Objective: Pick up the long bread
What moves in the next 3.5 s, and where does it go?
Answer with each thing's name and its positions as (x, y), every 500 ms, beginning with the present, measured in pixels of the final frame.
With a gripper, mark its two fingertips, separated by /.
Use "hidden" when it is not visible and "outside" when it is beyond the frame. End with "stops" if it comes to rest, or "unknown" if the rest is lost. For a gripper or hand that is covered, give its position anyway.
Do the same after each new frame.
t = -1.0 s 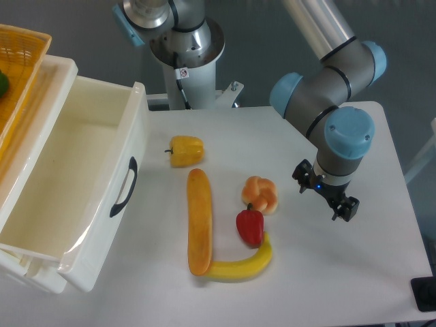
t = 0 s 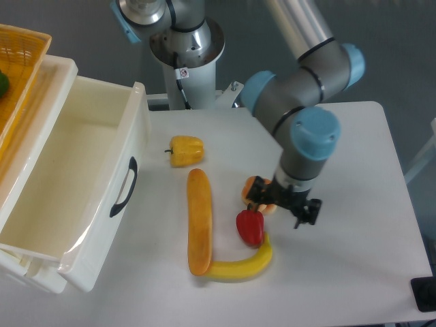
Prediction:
long baguette bread: (200, 222) (200, 222) (200, 222) (200, 222) (205, 225) (213, 228) (251, 227) (288, 210)
gripper: (297, 224)/(260, 209) (248, 232)/(210, 221) (228, 229)/(194, 219) (221, 234)/(190, 224) (210, 231)/(202, 229) (213, 232)/(213, 232) (251, 236)/(251, 236) (297, 210)/(297, 210)

